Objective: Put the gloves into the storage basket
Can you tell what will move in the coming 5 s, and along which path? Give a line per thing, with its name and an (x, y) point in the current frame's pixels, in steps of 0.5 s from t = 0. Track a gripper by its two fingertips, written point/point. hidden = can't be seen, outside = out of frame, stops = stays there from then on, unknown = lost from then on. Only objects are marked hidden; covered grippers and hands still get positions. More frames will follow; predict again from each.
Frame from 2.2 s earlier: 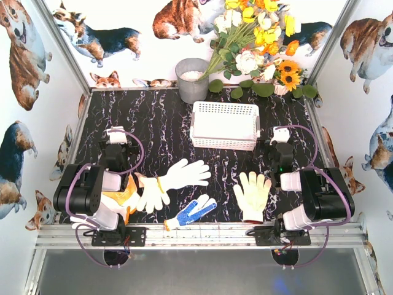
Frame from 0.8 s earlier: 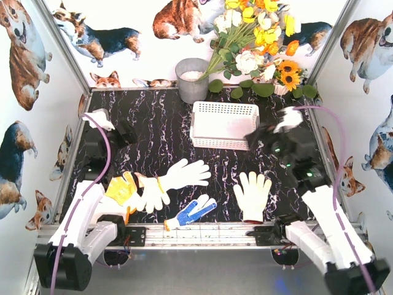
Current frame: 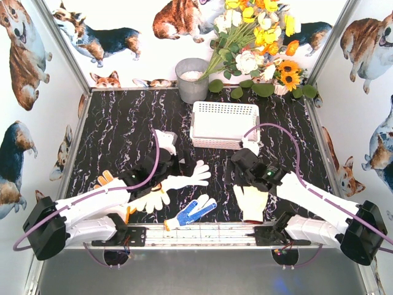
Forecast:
cream glove with red cuff: (252, 196) (252, 196) (249, 195) (231, 192) (229, 190) (231, 189) (232, 189) (232, 187) (230, 182) (228, 180) (227, 180)
robot's left gripper: (177, 159)/(196, 162) (197, 170)/(215, 175) (204, 169)/(222, 175) (197, 166)/(216, 170) (192, 167)/(211, 171) (203, 173)/(220, 177) (224, 181)/(231, 183) (226, 180)/(228, 180) (224, 174)/(228, 174) (208, 160)/(227, 163) (138, 153)/(158, 145)
robot's right gripper: (226, 178)/(244, 179) (238, 181)/(257, 183) (240, 188)/(251, 189) (222, 183)/(228, 184) (224, 180)/(232, 182) (233, 169)/(246, 171) (245, 187)/(251, 189) (244, 192)/(246, 192) (244, 188)/(246, 188) (243, 177)/(255, 180) (246, 175)/(262, 179)

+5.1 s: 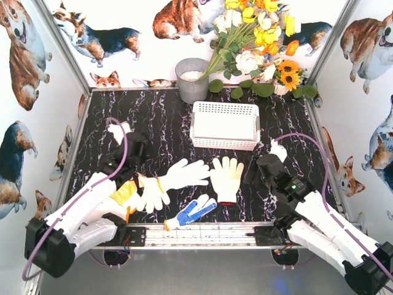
cream glove with red cuff: (152, 193) (152, 193) (146, 180) (148, 170) (176, 178) (205, 186) (214, 179) (218, 170) (232, 162) (254, 158) (251, 157)
robot's left gripper: (134, 157)/(153, 148) (133, 176)/(144, 169) (143, 173)/(143, 173) (148, 146)/(148, 146) (197, 157)/(197, 157) (212, 175)/(212, 175) (213, 179)/(213, 179) (207, 166)/(207, 168) (190, 152)/(201, 162) (189, 156)/(201, 163) (187, 159)/(198, 165)
robot's right gripper: (246, 175)/(262, 179) (246, 176)/(261, 180) (245, 177)/(261, 181) (232, 171)/(250, 172) (213, 173)/(224, 167) (214, 178)/(217, 167) (219, 184)/(216, 172) (218, 170)/(218, 170) (239, 162)/(240, 162) (258, 152)/(258, 152) (251, 151)/(251, 151)

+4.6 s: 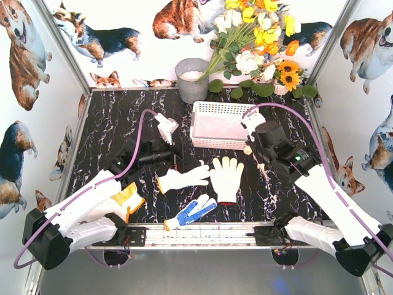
cream glove with red cuff: (258, 157) (249, 157) (236, 161) (227, 167) (222, 171) (217, 174) (218, 174) (218, 174) (218, 174) (219, 173) (223, 173)
robot's left gripper: (189, 155)/(201, 162) (186, 159)/(198, 165) (183, 160)/(194, 164) (183, 161)/(194, 166) (184, 168)/(194, 171) (205, 180)/(214, 180) (206, 179)/(214, 178) (204, 182)/(211, 180) (205, 184)/(210, 183) (208, 186)/(213, 185) (217, 188)/(217, 188)
robot's right gripper: (258, 150)/(258, 150) (249, 147)/(249, 147) (230, 149)/(230, 149) (221, 165)/(221, 165) (221, 175)/(222, 173) (217, 175)/(229, 165) (225, 176)/(235, 178) (224, 179)/(232, 183) (222, 181)/(229, 185) (223, 182)/(227, 184) (228, 181)/(229, 181)

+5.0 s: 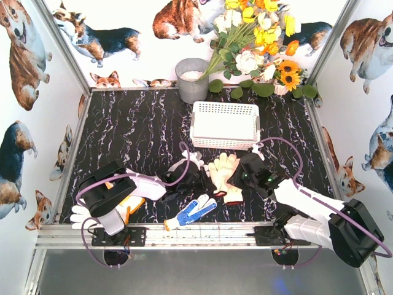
cream glove with red cuff: (223, 173) (227, 174) (229, 177) (231, 180) (232, 182) stops
robot's left gripper: (217, 188)/(217, 188) (222, 190)/(222, 190) (230, 192)/(230, 192) (234, 194)/(234, 194) (238, 199)/(238, 199) (238, 200)/(239, 200) (230, 197)/(237, 196) (232, 200)/(238, 199) (234, 203)/(237, 203) (237, 205)/(238, 204) (239, 203)/(239, 203)
robot's right gripper: (228, 181)/(229, 181) (233, 182)/(234, 182) (235, 181)/(236, 181) (236, 184)/(237, 184) (236, 185)/(238, 186) (235, 185)/(239, 186) (243, 184)/(254, 186) (244, 196)/(251, 199) (243, 197)/(247, 199) stops

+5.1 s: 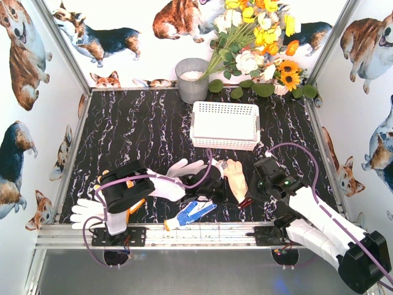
robot's left gripper: (239, 203)/(239, 203) (243, 204)/(243, 204) (243, 209)/(244, 209) (234, 204)/(242, 203) (229, 192)/(234, 192) (233, 194)/(235, 194) (227, 192)/(230, 192) (226, 185)/(231, 186) (233, 196)/(235, 196) (229, 202)/(231, 202) (228, 202)/(230, 203)
robot's right gripper: (246, 195)/(248, 196) (248, 196)/(251, 196) (248, 197)/(251, 198) (245, 186)/(260, 190) (245, 187)/(256, 190) (249, 190)/(254, 193) (247, 196)/(251, 198) (246, 185)/(254, 190) (244, 174)/(250, 178) (240, 168)/(243, 169) (241, 168)/(241, 168)

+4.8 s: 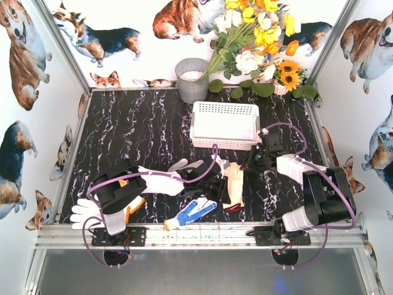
robot's left gripper: (228, 202)/(230, 203) (227, 202)/(231, 203) (226, 197)/(231, 199) (225, 200)/(230, 201) (227, 201)/(231, 202) (227, 202)/(230, 203) (227, 202)/(230, 202) (221, 189)/(229, 195) (221, 190)/(232, 205) (227, 188)/(237, 201) (232, 189)/(235, 193)
robot's right gripper: (241, 168)/(242, 168) (238, 164)/(242, 166) (240, 170)/(248, 173) (235, 197)/(245, 201) (235, 203)/(243, 207) (234, 202)/(241, 206) (234, 202)/(236, 203) (233, 200)/(234, 201) (233, 192)/(233, 192) (232, 190)/(233, 190) (232, 187)/(232, 188)

